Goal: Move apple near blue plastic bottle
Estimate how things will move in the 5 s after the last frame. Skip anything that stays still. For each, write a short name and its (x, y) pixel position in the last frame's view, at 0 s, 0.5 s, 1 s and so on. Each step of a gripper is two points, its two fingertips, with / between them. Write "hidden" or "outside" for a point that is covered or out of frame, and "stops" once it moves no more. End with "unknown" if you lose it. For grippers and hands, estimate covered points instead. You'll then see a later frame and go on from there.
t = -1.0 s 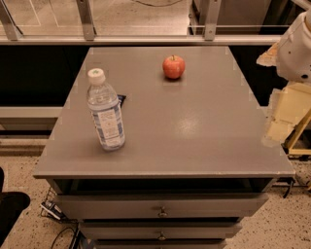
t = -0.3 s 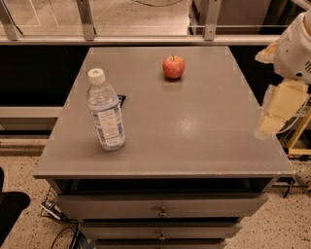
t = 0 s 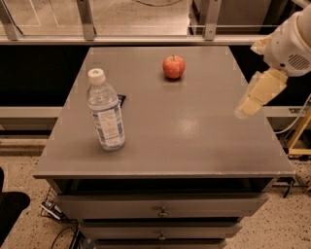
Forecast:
robot gripper with cream fingers: (240, 115)/(252, 48) (216, 92)/(243, 41) (195, 79)/(230, 39) (193, 77)/(229, 37) (185, 76)/(220, 40) (175, 77)/(207, 43) (164, 77)/(193, 47) (159, 76)/(187, 50) (157, 74)/(181, 53) (157, 70)/(173, 55) (157, 69)/(170, 56)

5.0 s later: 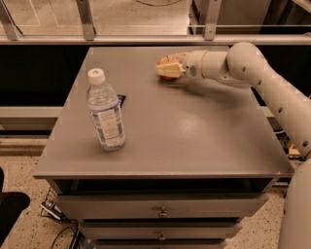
red apple: (169, 68) (169, 68) (172, 68) (183, 67) (190, 73) (187, 96) (175, 115) (168, 122) (162, 126) (157, 128) (155, 128)
robot gripper with cream fingers: (157, 69)/(170, 56) (158, 68)/(170, 56) (161, 68)/(173, 55) (171, 67)/(184, 55) (177, 74)/(190, 59) (173, 98)/(187, 80) (160, 121)/(174, 98) (153, 130)/(166, 103) (147, 136)/(159, 108) (143, 138)/(154, 110) (141, 137)/(151, 110)

